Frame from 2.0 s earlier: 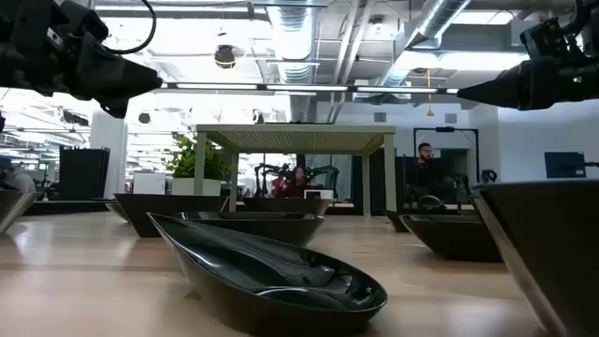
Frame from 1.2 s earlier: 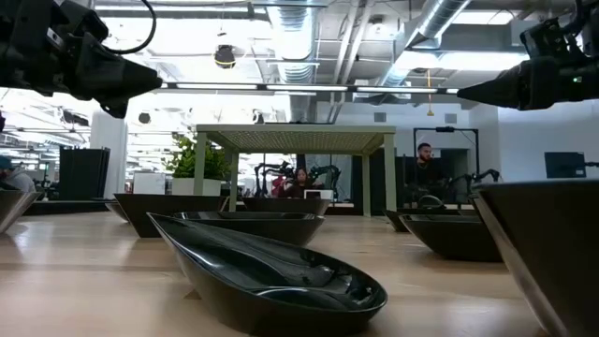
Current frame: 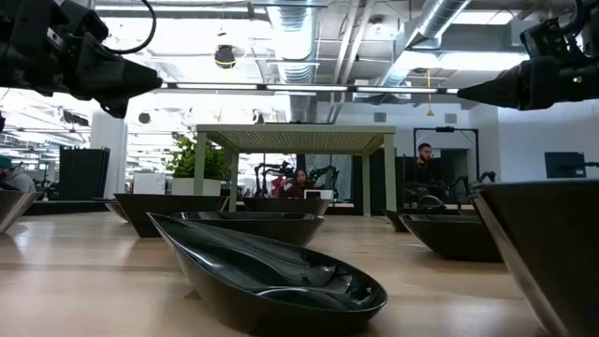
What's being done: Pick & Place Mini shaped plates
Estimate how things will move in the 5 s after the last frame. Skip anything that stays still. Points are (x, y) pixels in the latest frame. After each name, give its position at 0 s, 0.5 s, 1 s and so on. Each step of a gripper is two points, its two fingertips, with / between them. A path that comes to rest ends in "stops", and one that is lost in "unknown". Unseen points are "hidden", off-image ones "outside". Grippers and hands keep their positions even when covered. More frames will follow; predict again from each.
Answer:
robot's left gripper: (160, 82)/(155, 76) (160, 82)/(155, 76) (160, 82)/(155, 76) (160, 82)/(155, 76) (160, 82)/(155, 76) (160, 82)/(155, 76) (160, 82)/(155, 76) (160, 82)/(155, 76) (161, 58)/(156, 50) (170, 45)/(165, 35) (144, 146)/(139, 142)
robot's right gripper: (457, 95)/(456, 95) (457, 95)/(456, 95) (457, 95)/(456, 95) (457, 95)/(456, 95) (457, 95)/(456, 95) (457, 95)/(456, 95) (457, 95)/(456, 95) (457, 95)/(456, 95) (457, 95)/(456, 95) (457, 71)/(457, 75) (459, 59)/(460, 62)

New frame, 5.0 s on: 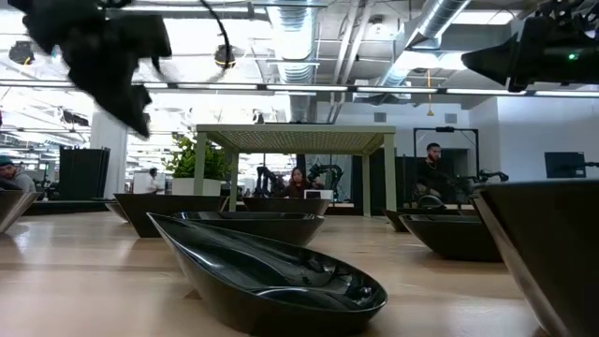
black mini oval dish: (142, 213) (142, 213) (137, 213) (213, 107) (236, 110) (236, 124) stops
black mini oval dish: (498, 224) (498, 224) (498, 224) (498, 224) (498, 224) (498, 224) (498, 224) (498, 224) (498, 224) (498, 224) (462, 193)
robot's left gripper: (144, 146)/(139, 142) (141, 207)/(130, 214) (146, 210)/(145, 210) (224, 59)/(224, 59) (235, 107)/(235, 107) (251, 120)/(251, 122) (258, 49)/(256, 45) (230, 52)/(222, 45) (228, 57)/(220, 49) (227, 60)/(219, 53) (241, 38)/(233, 30)
robot's right gripper: (459, 59)/(460, 62) (458, 61)/(458, 69) (456, 60)/(456, 70) (457, 54)/(457, 64) (457, 54)/(457, 64) (458, 51)/(458, 61) (469, 16)/(459, 32) (430, 94)/(423, 105) (507, 200)/(503, 197) (523, 237)/(520, 226) (461, 180)/(461, 181)

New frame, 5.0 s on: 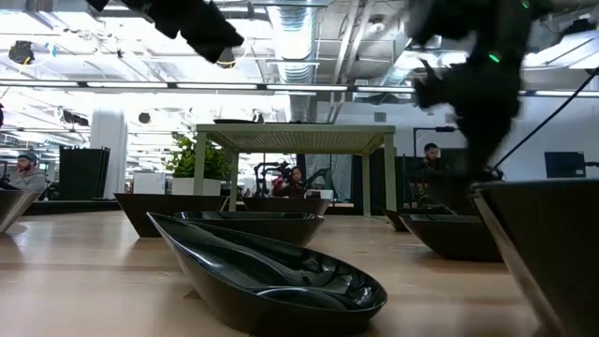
black mini oval dish: (462, 193) (341, 172) (273, 156) (268, 151) (265, 152) (263, 101) (250, 64) (243, 100) (243, 115) (240, 121) (239, 124)
robot's left gripper: (241, 38)/(233, 30) (275, 75)/(265, 68) (271, 136)/(260, 132) (270, 136)/(267, 135) (266, 135)/(265, 135) (280, 80)/(279, 80) (258, 24)/(258, 24) (251, 98)/(251, 98) (253, 112)/(253, 112) (255, 99)/(255, 102) (257, 39)/(252, 34)
robot's right gripper: (461, 180)/(461, 181) (324, 147)/(324, 147) (280, 145)/(280, 145) (276, 141)/(276, 141) (272, 138)/(270, 137) (314, 29)/(311, 34) (412, 10)/(412, 13) (392, 97)/(392, 97) (385, 95)/(386, 95) stops

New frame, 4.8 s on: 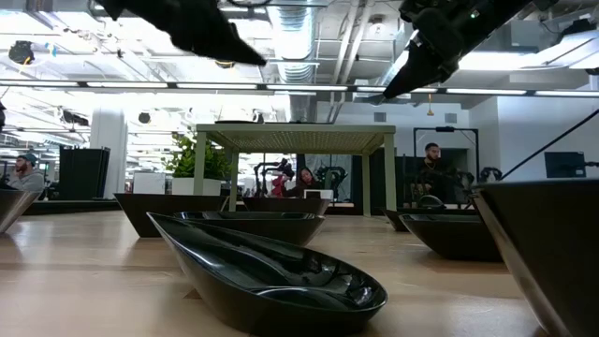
black mini oval dish: (249, 230) (249, 230) (249, 230) (250, 230) (259, 228) (273, 222) (269, 227) (264, 231) (268, 222) (266, 187) (254, 123)
robot's left gripper: (265, 59)/(263, 59) (251, 55)/(243, 45) (242, 120)/(233, 102) (289, 197)/(285, 188) (272, 240)/(267, 233) (264, 249)/(258, 244) (261, 212)/(256, 207) (239, 225)/(227, 225) (232, 240)/(231, 240) (266, 77)/(266, 77) (247, 26)/(247, 27)

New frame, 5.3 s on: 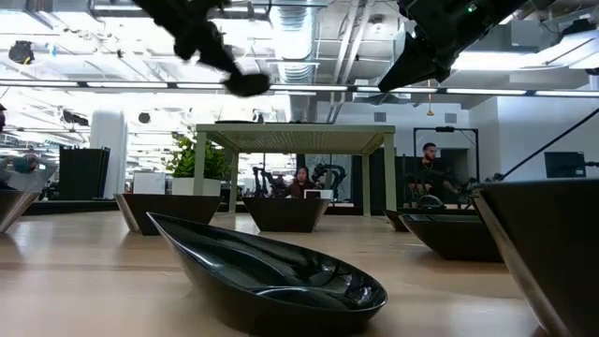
black mini oval dish: (246, 84) (236, 117) (237, 124) stops
black mini oval dish: (465, 237) (465, 237) (465, 237) (465, 237) (465, 237) (462, 234) (444, 224) (424, 230) (417, 227) (408, 227) (408, 227)
robot's left gripper: (240, 79)/(240, 79) (236, 102)/(236, 102) (252, 84)/(252, 86) (252, 19)/(247, 12) (201, 61)/(189, 52) (188, 85)/(175, 77) (191, 80)/(179, 72) (192, 78)/(181, 68) (205, 20)/(193, 6) (192, 10)/outside (193, 10)/outside
robot's right gripper: (379, 86)/(379, 86) (379, 86)/(379, 87) (379, 87)/(379, 87) (375, 106)/(376, 107) (416, 98)/(406, 104) (571, 228)/(530, 222) (523, 237)/(493, 230) (479, 222)/(459, 216) (434, 204)/(433, 204) (439, 193)/(431, 192) (441, 212)/(415, 203)

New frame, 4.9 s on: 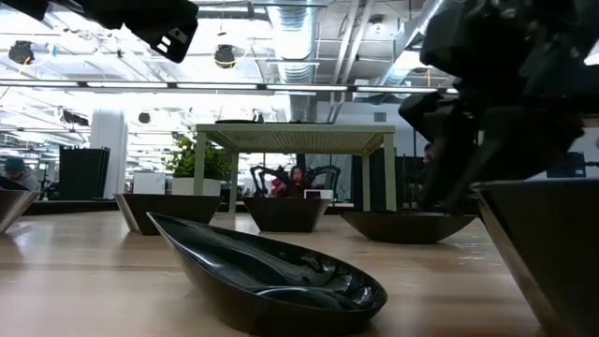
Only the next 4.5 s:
black mini oval dish: (408, 227) (408, 227) (410, 225) (353, 183) (314, 138) (304, 122) (287, 121) (261, 141) (226, 114) (219, 69)
robot's left gripper: (193, 10)/outside (194, 9)/outside (194, 7)/outside (232, 62)/(214, 53) (280, 96)/(269, 91) (270, 107)/(258, 100) (263, 103)/(263, 103) (239, 95)/(239, 94) (219, 76)/(218, 76) (220, 37)/(220, 37)
robot's right gripper: (446, 213)/(423, 205) (457, 228)/(428, 217) (437, 260)/(431, 256) (371, 168)/(370, 168) (352, 138)/(351, 138) (334, 113)/(334, 113) (323, 98)/(318, 98) (322, 88)/(310, 91) (325, 90)/(311, 94) (314, 96)/(305, 100)

